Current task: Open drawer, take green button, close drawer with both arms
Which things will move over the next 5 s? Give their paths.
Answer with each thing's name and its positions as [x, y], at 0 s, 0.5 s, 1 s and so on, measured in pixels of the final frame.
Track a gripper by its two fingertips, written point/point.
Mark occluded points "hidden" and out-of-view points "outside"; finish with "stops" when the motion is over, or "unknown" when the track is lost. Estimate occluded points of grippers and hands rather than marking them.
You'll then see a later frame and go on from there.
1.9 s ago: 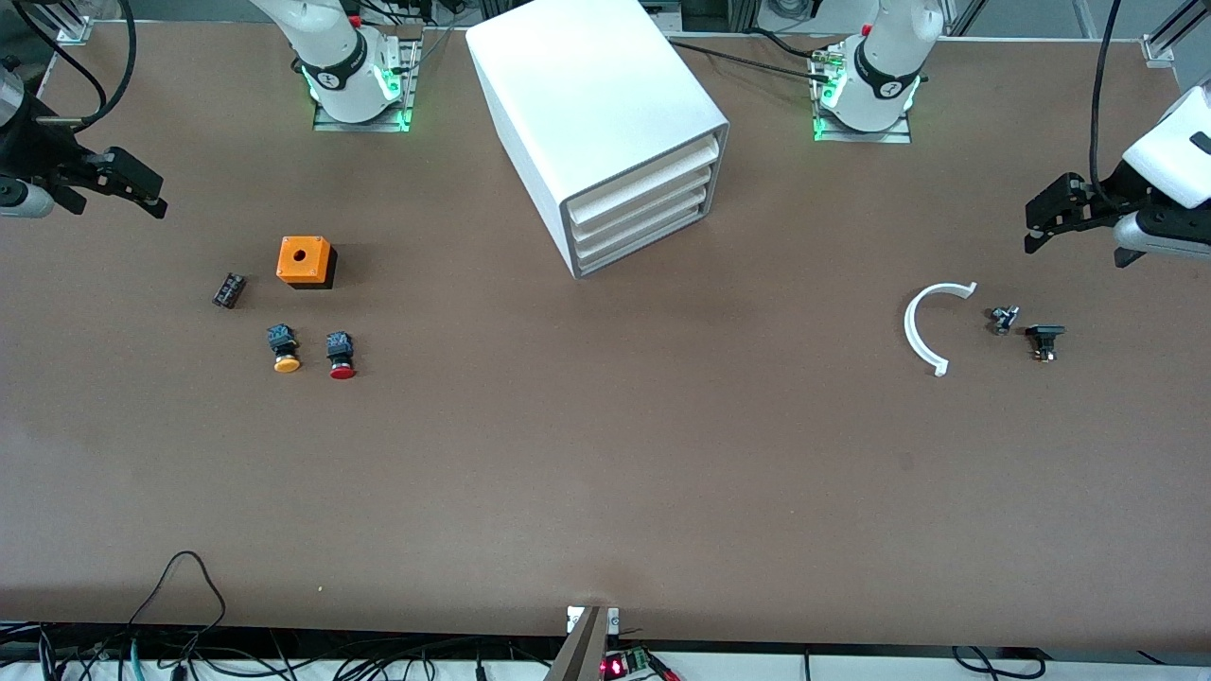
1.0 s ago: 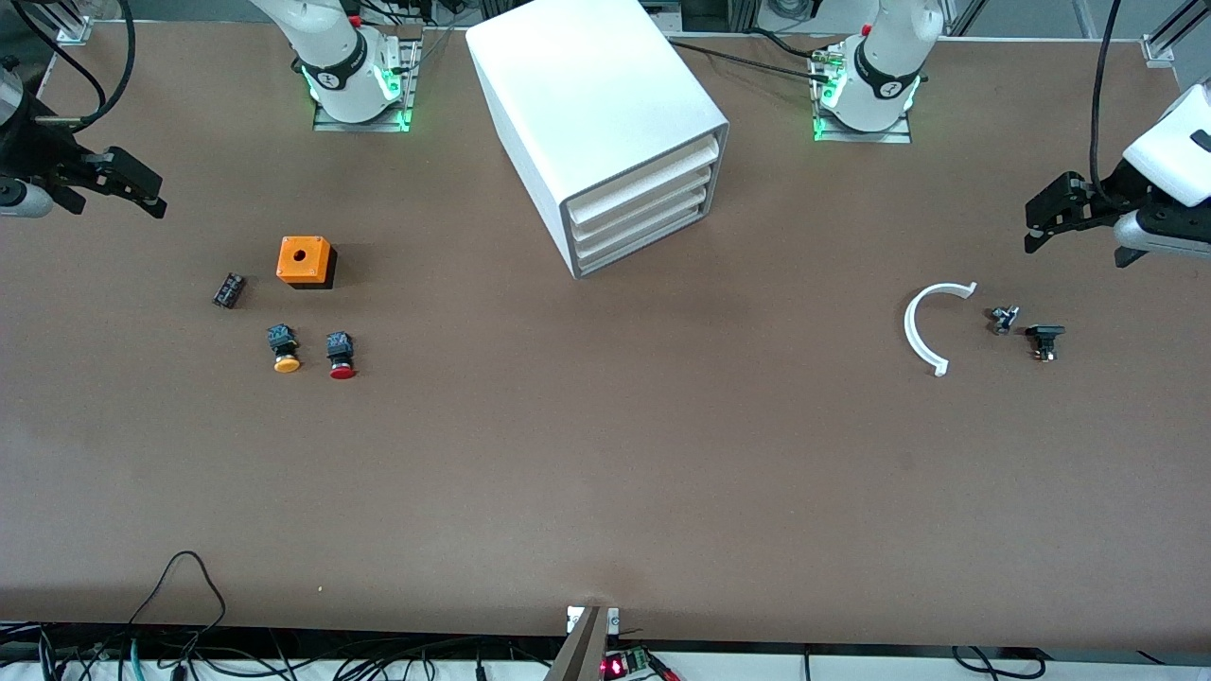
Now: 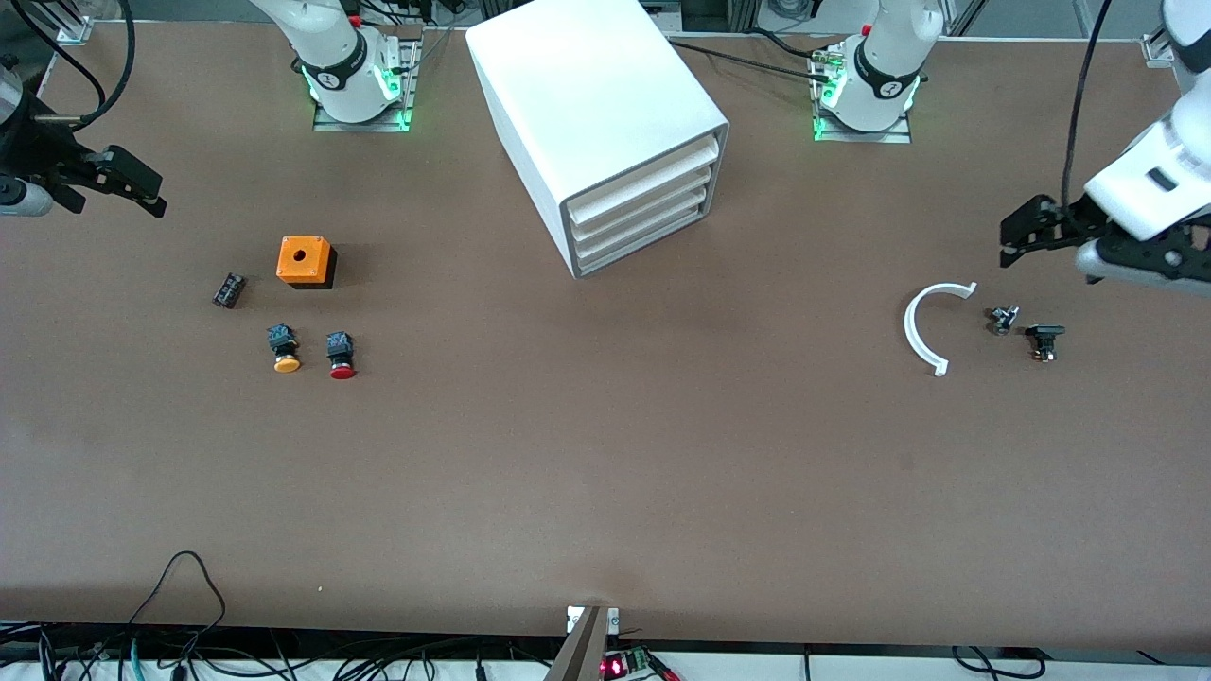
white bottom drawer: [605, 178] [605, 178] [605, 178] [605, 178] [605, 178] [605, 178] [605, 178] [631, 212] [661, 251] stops
robot's left gripper: [1006, 261]/[1086, 276] [945, 289]/[1013, 307] [866, 306]/[919, 322] [788, 297]/[820, 313] [724, 258]/[737, 277] [673, 202]/[683, 224] [652, 192]/[661, 206] [660, 206]/[661, 209] [713, 277]/[716, 281] [749, 320]/[766, 339] [881, 337]/[904, 361]
robot's right gripper: [84, 207]/[159, 211] [88, 210]/[163, 214] [121, 223]/[192, 225] [167, 222]/[237, 219] [207, 256]/[270, 251] [231, 271]/[293, 264] [269, 279]/[332, 266] [336, 303]/[397, 282] [405, 327]/[460, 297] [542, 328]/[577, 277] [624, 305]/[640, 252]

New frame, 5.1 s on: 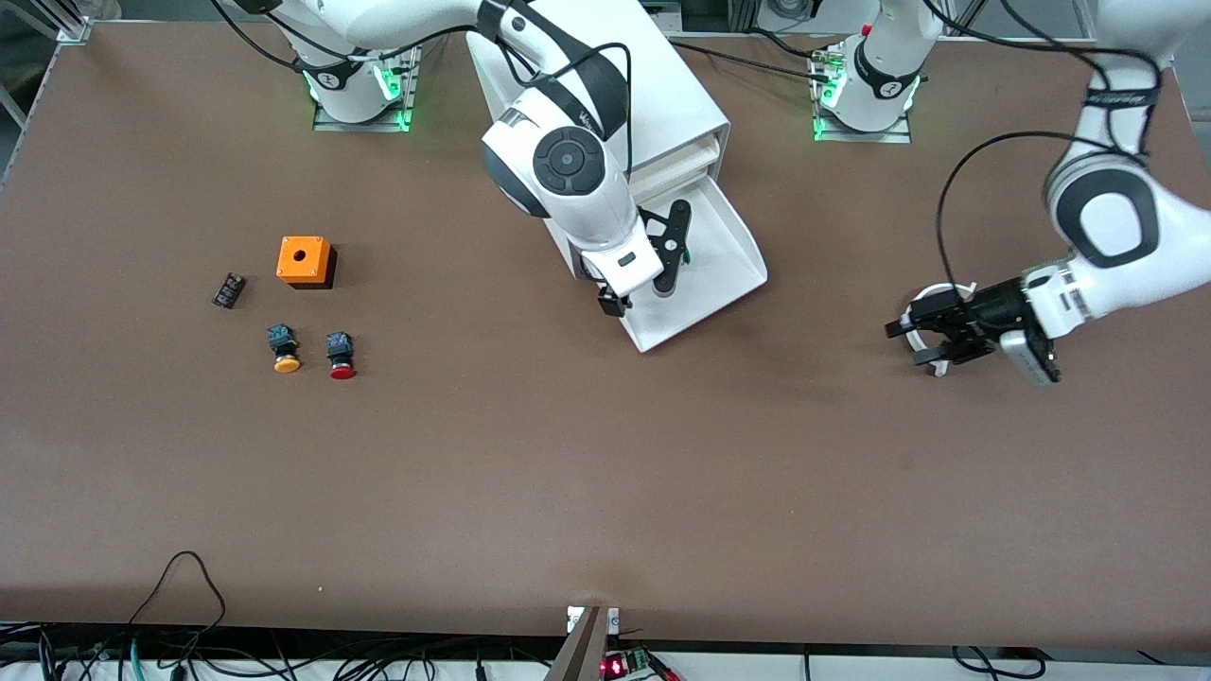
green push button: [666, 259] hidden hidden hidden hidden hidden hidden hidden hidden [562, 345] [501, 349]
robot's left gripper: [890, 335]/[916, 361] [997, 307]/[1050, 349] [1051, 264]/[1125, 294] [1050, 245]/[1136, 255] [1054, 246]/[1139, 254] [1056, 251]/[1142, 259] [1057, 254]/[1143, 261] [1053, 261]/[1138, 268] [1012, 301]/[1090, 303] [902, 351]/[965, 345] [795, 378]/[846, 360]
robot's right gripper: [626, 305]/[640, 252] [644, 296]/[644, 243] [645, 296]/[642, 245] [649, 294]/[646, 244] [651, 297]/[648, 248] [655, 293]/[651, 256] [656, 289]/[654, 268] [666, 287]/[663, 266] [643, 306]/[650, 282] [485, 354]/[512, 342] [402, 343]/[429, 342]

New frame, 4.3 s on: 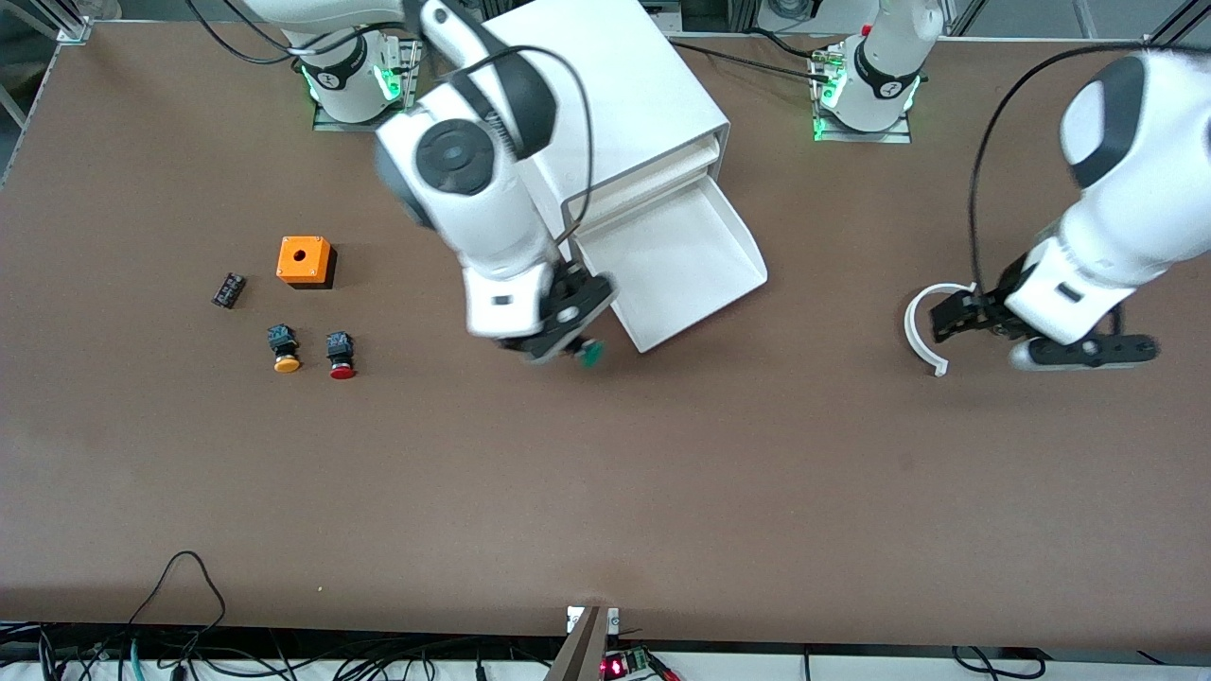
white bottom drawer: [664, 255] [664, 255] [664, 255] [664, 255] [656, 247] [631, 211] [610, 183] stops
green push button: [581, 344] [520, 348] [460, 351] [409, 354] stops
robot's left gripper: [938, 336]/[1006, 333] [832, 373]/[887, 359] [739, 378]/[784, 356] [713, 362]/[752, 335] [695, 335]/[734, 310] [659, 287]/[703, 267] [639, 257]/[683, 241] [627, 242]/[672, 227] [629, 246]/[674, 230] [717, 324]/[761, 298] [854, 313]/[911, 293]
robot's right gripper: [548, 346]/[569, 326] [423, 345]/[450, 343] [383, 344]/[408, 345] [395, 344]/[418, 344] [394, 342]/[417, 341] [395, 337]/[418, 337] [369, 337]/[416, 339] [324, 324]/[384, 329] [255, 296]/[327, 305] [145, 290]/[215, 312] [100, 262]/[171, 282]

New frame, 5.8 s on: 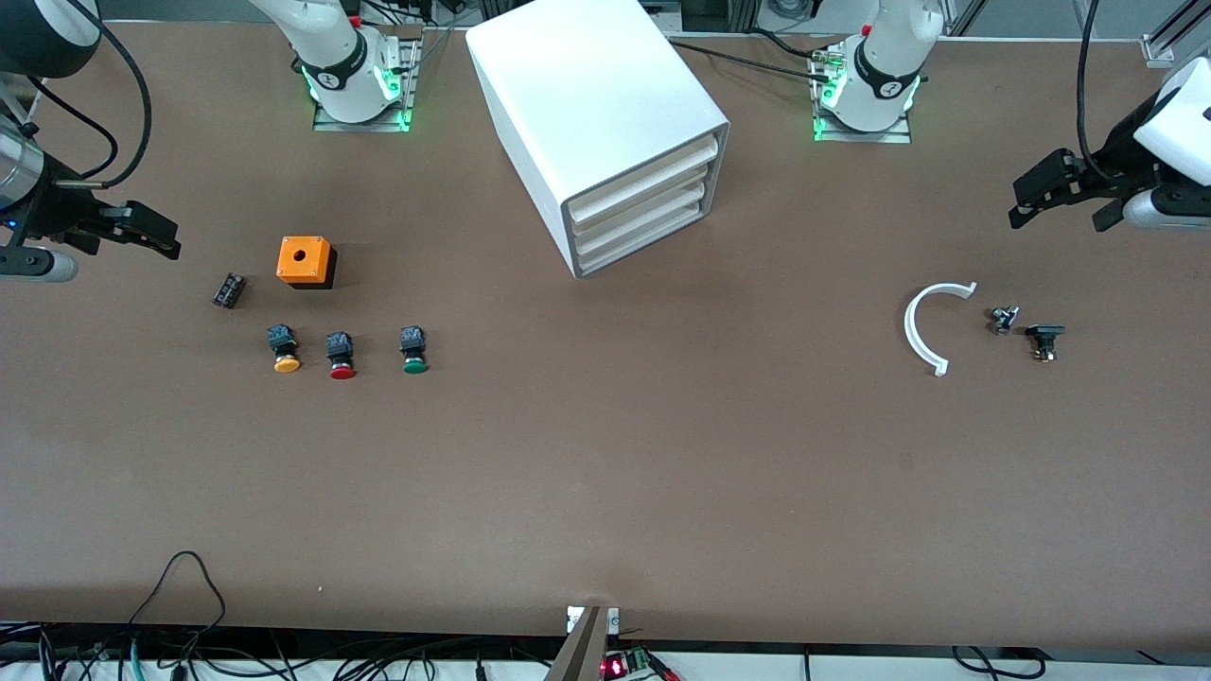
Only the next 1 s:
robot's left gripper: [1014, 222]/[1091, 225] [1037, 224]/[1119, 224] [1059, 229]/[1140, 227]
robot's right gripper: [99, 248]/[174, 253] [88, 242]/[164, 248] [74, 227]/[152, 234]

